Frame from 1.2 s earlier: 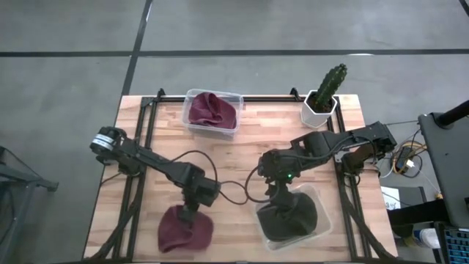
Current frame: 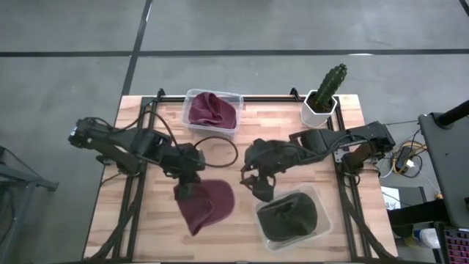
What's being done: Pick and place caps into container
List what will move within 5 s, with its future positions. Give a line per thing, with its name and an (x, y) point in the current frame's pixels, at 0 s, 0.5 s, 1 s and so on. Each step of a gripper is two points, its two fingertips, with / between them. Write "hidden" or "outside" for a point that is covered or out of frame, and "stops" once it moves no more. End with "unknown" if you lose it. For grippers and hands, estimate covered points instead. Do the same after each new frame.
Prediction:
maroon cap: (206, 204) (220, 193) (218, 172) (212, 149) (209, 129) (211, 115) (213, 108) stops
robot's left gripper: (200, 182)/(200, 182) (213, 169)/(213, 169) (214, 167)/(214, 167) (214, 136)/(216, 145) (199, 94)/(203, 103) (197, 89)/(201, 98) (197, 89)/(201, 98) (198, 90)/(201, 99) (211, 107)/(215, 114) (216, 118)/(216, 118) (203, 128)/(203, 128)
robot's right gripper: (241, 183)/(242, 173) (235, 177)/(236, 167) (235, 172)/(235, 171) (233, 161)/(233, 161) (226, 105)/(226, 105) (227, 96)/(227, 96) (225, 99)/(226, 98) (228, 89)/(235, 86) (247, 99)/(248, 98) (283, 118)/(283, 118) (301, 125)/(301, 125)

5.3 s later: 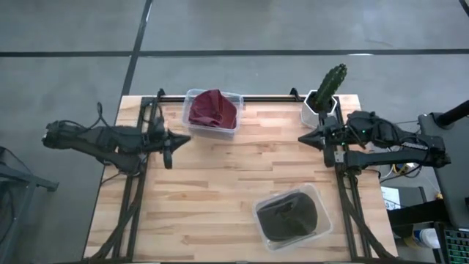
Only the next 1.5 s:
robot's left gripper: (191, 136)/(191, 136) (197, 149)/(197, 149) (193, 151)/(193, 151) (191, 155)/(191, 155)
robot's right gripper: (299, 139)/(299, 139) (298, 144)/(298, 144) (304, 146)/(304, 146) (298, 149)/(298, 149)

